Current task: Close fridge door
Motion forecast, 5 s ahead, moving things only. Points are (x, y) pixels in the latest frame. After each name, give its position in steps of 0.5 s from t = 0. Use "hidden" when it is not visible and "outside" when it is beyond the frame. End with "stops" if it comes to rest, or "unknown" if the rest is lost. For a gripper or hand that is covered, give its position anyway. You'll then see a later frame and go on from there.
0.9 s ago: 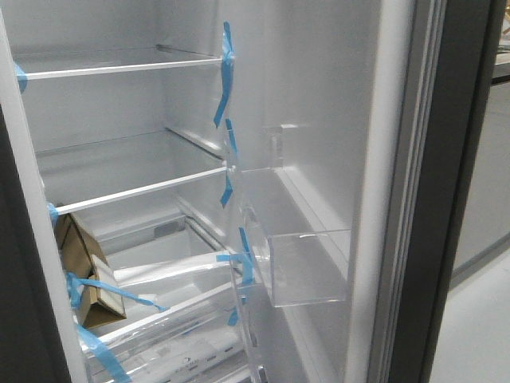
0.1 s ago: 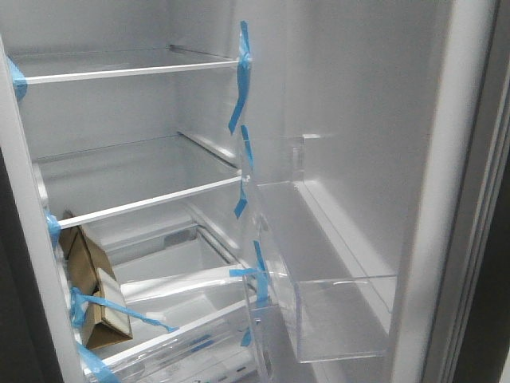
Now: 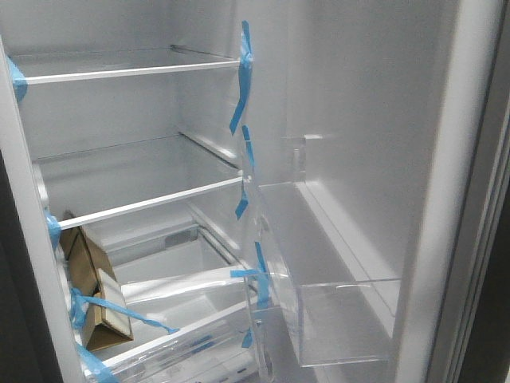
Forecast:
dark gray fridge door: (387, 198) (389, 198) (389, 198) (389, 198) (389, 198) (389, 198) (389, 198) (388, 198) (368, 196) (308, 192) (230, 188)

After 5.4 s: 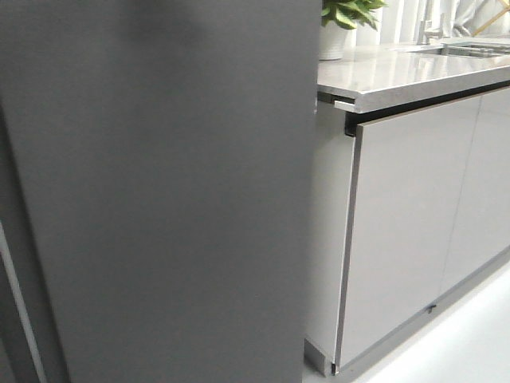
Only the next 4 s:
dark gray fridge door: (167, 185) (148, 188) stops

